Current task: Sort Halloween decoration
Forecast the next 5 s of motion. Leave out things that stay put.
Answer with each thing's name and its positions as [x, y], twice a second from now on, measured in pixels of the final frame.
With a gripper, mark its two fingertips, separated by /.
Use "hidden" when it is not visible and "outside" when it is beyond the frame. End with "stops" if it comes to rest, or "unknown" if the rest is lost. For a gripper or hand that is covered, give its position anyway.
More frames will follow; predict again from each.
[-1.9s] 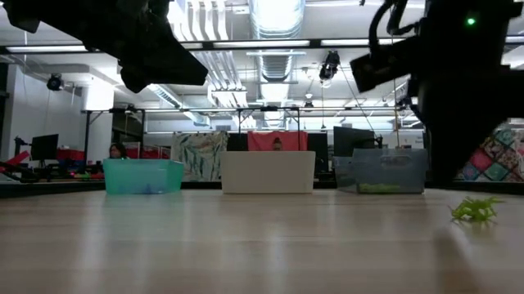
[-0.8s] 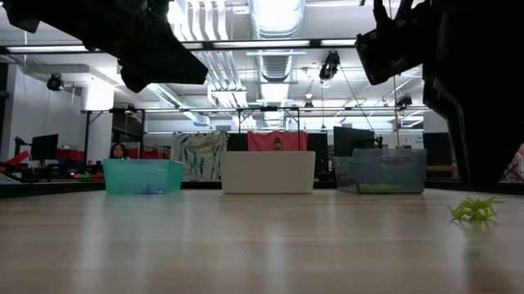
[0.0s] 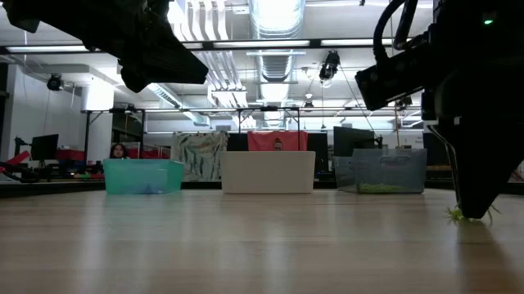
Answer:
green plastic spider: [473, 212] [472, 185] [397, 88] hidden hidden hidden hidden hidden hidden [187, 183] [177, 217]
robot's left gripper: [204, 79]/[206, 73] [204, 79]/[206, 73] [204, 77]/[206, 71] [198, 33]/[190, 20] outside outside outside outside [206, 52]/[206, 52] [184, 162]/[183, 161] [189, 148]/[183, 145]
robot's right gripper: [477, 210]/[473, 206] [477, 178]/[476, 178] [405, 82]/[405, 83] outside outside outside outside outside outside [276, 19]/[276, 20] [284, 27]/[284, 28]

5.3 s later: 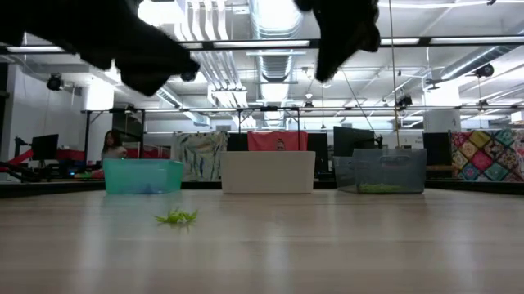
robot's left gripper: [196, 75]/[189, 66] [195, 41]/[188, 29] [195, 41]/[188, 29] [195, 41]/[188, 29] [195, 42]/[188, 29] [195, 42]/[188, 29] [195, 42]/[188, 29] [183, 58]/[176, 48] [175, 159]/[171, 157] [165, 193]/[162, 192] [168, 220]/[165, 220]
robot's right gripper: [321, 79]/[322, 79] [367, 121]/[367, 121] [379, 143]/[379, 143] [395, 161]/[395, 161] [391, 161]/[394, 161] [383, 149]/[389, 148] [362, 85]/[366, 88] [345, 48]/[344, 56] [320, 117]/[323, 125] [257, 148]/[270, 165] [225, 172]/[245, 189]

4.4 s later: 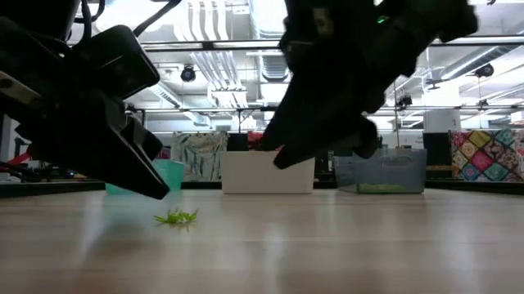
green plastic spider: [177, 217] [180, 217] [183, 216] [183, 217] [184, 217] [184, 217] [201, 212] [278, 186] [332, 197] [341, 201] [341, 201]
robot's left gripper: [163, 195]/[159, 193] [167, 217]/[164, 216] [169, 222]/[166, 222] [170, 222]/[167, 222] [170, 222]/[167, 221] [170, 221]/[167, 221] [157, 202]/[152, 201] [147, 134]/[142, 131] [156, 138]/[152, 135] [170, 135]/[168, 132] [211, 99]/[210, 97]
robot's right gripper: [269, 144]/[280, 158] [228, 164]/[247, 182] [208, 184]/[230, 202] [200, 206]/[219, 218] [191, 239]/[206, 243] [200, 244]/[203, 245] [199, 215]/[201, 216] [258, 177]/[258, 178] [305, 153]/[305, 153] [369, 174]/[369, 174] [392, 196]/[392, 196]

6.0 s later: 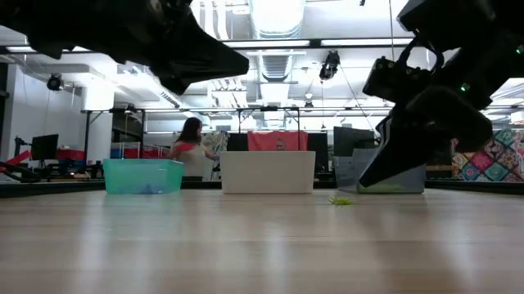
robot's left gripper: [246, 69]/[246, 67] [283, 103]/[284, 102] [331, 147]/[333, 148] [332, 161]/[332, 162] [324, 167]/[325, 168] [335, 185]/[336, 186] [331, 202]/[333, 203] [330, 207]/[331, 208] stops
robot's right gripper: [363, 181]/[363, 181] [360, 179]/[360, 179] [370, 183]/[369, 183] [384, 193]/[384, 193] [365, 183]/[365, 183] [364, 182]/[364, 182] [359, 181]/[360, 183] [355, 183]/[357, 184] [352, 182]/[358, 186] [349, 181]/[363, 193] [342, 188]/[357, 200]

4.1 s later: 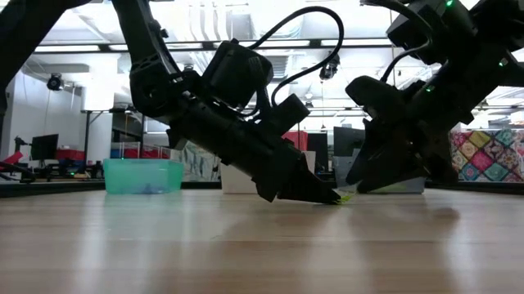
green plastic spider: [343, 198] [343, 198] [343, 198] [343, 198] [343, 198] [341, 199] [339, 199] [338, 198] [338, 197] [342, 195] [358, 201]
robot's left gripper: [329, 208]/[330, 209] [329, 208]/[330, 210] [328, 209]/[329, 210] [328, 208]/[329, 210] [329, 207]/[331, 208] [330, 204]/[332, 205] [326, 194]/[327, 195] [322, 184]/[323, 185] [323, 199]/[324, 200] [329, 184]/[330, 185] [335, 202]/[336, 203]
robot's right gripper: [351, 181]/[359, 188] [349, 185]/[364, 197] [339, 185]/[354, 198] [341, 197]/[353, 207] [344, 199]/[351, 204] [348, 201]/[348, 201] [347, 192]/[347, 192] [345, 189]/[345, 189] [345, 190]/[346, 190] [362, 178]/[362, 179] [372, 183]/[378, 189]

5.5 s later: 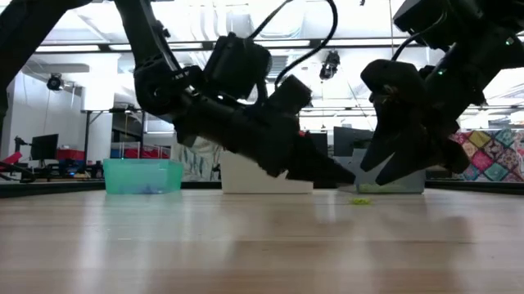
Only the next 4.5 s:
green plastic spider: [359, 201] [360, 201] [362, 201] [359, 195] [364, 198] [369, 200] [369, 200] [374, 199] stops
robot's left gripper: [347, 180]/[348, 181] [350, 202]/[351, 203] [350, 195]/[351, 195] [347, 195]/[348, 196] [346, 203]/[347, 204] [357, 187]/[358, 187] [358, 185]/[359, 185] [361, 201]/[362, 201] [348, 194]/[349, 194] [322, 127]/[323, 127]
robot's right gripper: [367, 169]/[379, 181] [365, 180]/[379, 191] [367, 185]/[381, 195] [364, 183]/[378, 193] [362, 182]/[376, 192] [370, 188]/[384, 197] [368, 187]/[382, 195] [366, 185]/[380, 194] [368, 175]/[374, 180] [383, 196]/[377, 193]

